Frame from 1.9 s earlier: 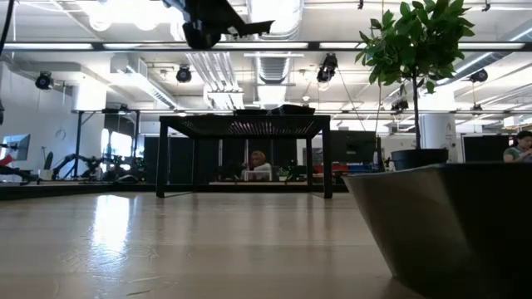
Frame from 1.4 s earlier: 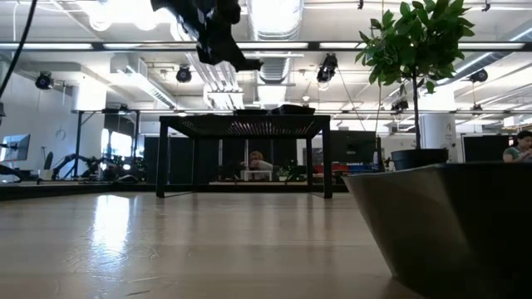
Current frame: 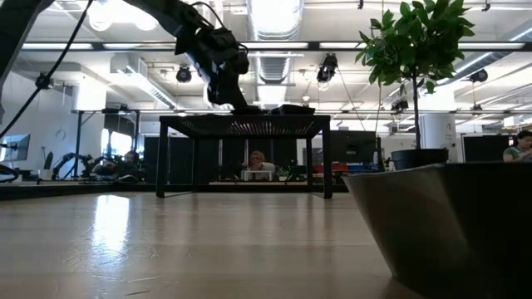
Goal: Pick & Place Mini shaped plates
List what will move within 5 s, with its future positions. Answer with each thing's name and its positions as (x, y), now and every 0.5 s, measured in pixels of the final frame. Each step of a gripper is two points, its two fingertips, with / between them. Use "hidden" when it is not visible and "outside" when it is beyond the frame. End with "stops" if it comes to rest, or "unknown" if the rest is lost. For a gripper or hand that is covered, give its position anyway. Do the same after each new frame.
robot's left gripper: (245, 108)/(245, 108) (246, 104)/(246, 102) (251, 111)/(252, 109) (252, 109)/(252, 108) (234, 109)/(234, 108) (227, 108)/(227, 107) (233, 110)/(234, 110) (245, 100)/(246, 99) (249, 112)/(250, 112) (256, 103)/(256, 103) (255, 99)/(255, 99)

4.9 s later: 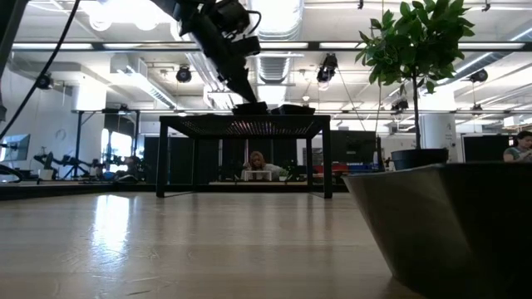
robot's left gripper: (254, 102)/(255, 102) (256, 101)/(255, 101) (241, 110)/(240, 110) (244, 74)/(243, 74) (232, 16)/(230, 16) outside outside stops
robot's right gripper: outside outside outside outside (354, 12)/(354, 12) (395, 31)/(395, 33) (461, 115)/(464, 114) (481, 170)/(484, 168) (484, 184)/(487, 181) (486, 199)/(490, 196) (477, 203)/(477, 203)

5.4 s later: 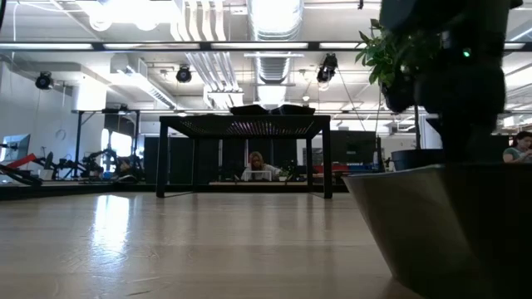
glossy black oval plate: hidden (357, 135) (296, 108) (272, 90) (266, 82) (264, 80) (262, 79) (262, 81) (254, 78) stops
robot's left gripper: outside outside outside outside (199, 8)/(194, 9) (220, 18)/(216, 21) (240, 27)/(240, 27) (239, 58)/(242, 57) (243, 71)/(246, 69) (245, 72)/(246, 72) (246, 74)/(246, 74)
robot's right gripper: (451, 186)/(451, 186) (374, 126)/(374, 126) (301, 101)/(301, 101) (280, 75)/(280, 75) (278, 73)/(278, 73) (275, 71)/(275, 71) (274, 69)/(274, 69) (273, 69)/(273, 69) (268, 63)/(268, 63) stops

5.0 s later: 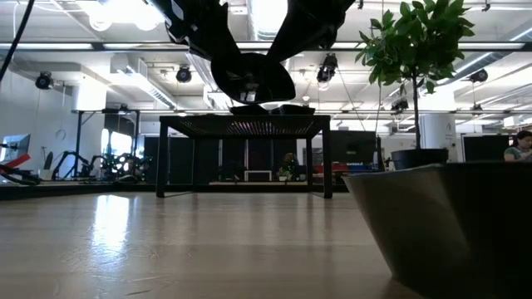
glossy black oval plate: (253, 78) (254, 78) (252, 79) (252, 57) (231, 55) (216, 87) (211, 103) (213, 102) (214, 102) (213, 110) (213, 112)
robot's left gripper: (246, 74)/(246, 74) (246, 74)/(246, 74) (246, 74)/(246, 74) (245, 61)/(245, 61) (224, 45)/(224, 45) (201, 91)/(201, 91) (202, 105)/(202, 105) (203, 104)/(203, 104) (205, 102)/(205, 102) (206, 109)/(206, 109) (206, 110)/(208, 109)
robot's right gripper: (268, 61)/(268, 61) (268, 61)/(268, 61) (266, 59)/(268, 61) outside/(284, 0) outside outside outside outside outside outside outside

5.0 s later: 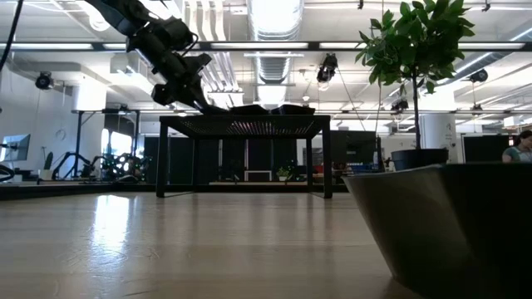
robot's left gripper: (206, 110)/(208, 109) (208, 103)/(211, 100) (211, 83)/(214, 80) (210, 28)/(210, 22) outside outside outside stops
robot's right gripper: outside outside outside (341, 13)/(341, 18) (393, 20)/(388, 26) (390, 120)/(389, 120) (392, 158)/(394, 157) (401, 173)/(403, 171) (393, 182)/(394, 180) (396, 193)/(397, 191) (393, 188)/(394, 186)

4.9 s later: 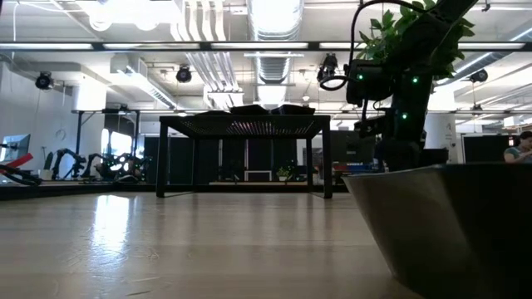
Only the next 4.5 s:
dark shallow dish: hidden hidden hidden (399, 175) (367, 177) (314, 179) (261, 181) (258, 184) stops
robot's right gripper: (393, 188)/(394, 186) (396, 190)/(397, 189) (393, 191)/(393, 191) (398, 183)/(398, 183) (388, 142)/(388, 142) (322, 128)/(322, 128) (268, 177)/(268, 177) (266, 182)/(266, 182) stops

